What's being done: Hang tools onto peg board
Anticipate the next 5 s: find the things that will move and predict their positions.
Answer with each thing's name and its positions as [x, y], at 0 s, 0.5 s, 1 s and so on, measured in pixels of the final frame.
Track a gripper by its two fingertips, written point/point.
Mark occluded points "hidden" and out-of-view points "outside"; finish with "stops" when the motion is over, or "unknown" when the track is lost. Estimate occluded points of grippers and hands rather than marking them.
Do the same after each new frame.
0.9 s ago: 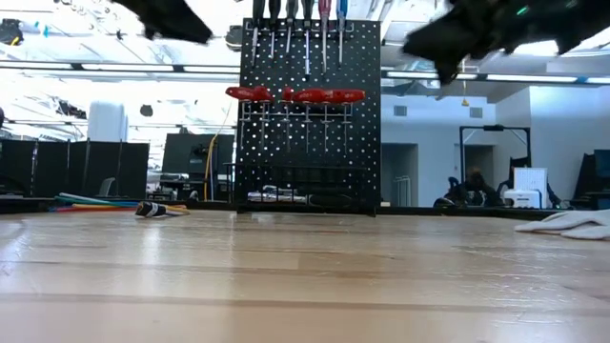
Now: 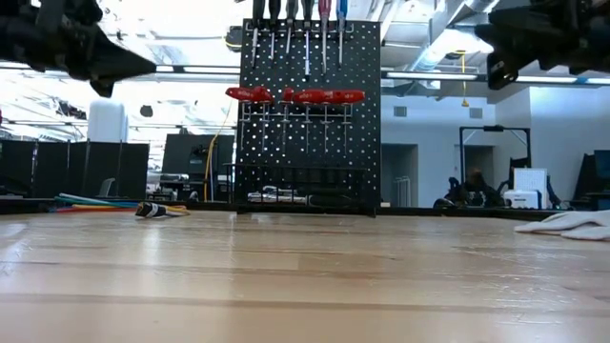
robot's left gripper: [154, 66]/[154, 65] [158, 72]/[158, 72] [161, 87]/[161, 87] stops
robot's right gripper: [486, 18]/[474, 30] [512, 27]/[500, 37] [514, 36]/[512, 37] [500, 63]/[498, 64] [479, 79]/[478, 80] [479, 84]/[478, 85] stops

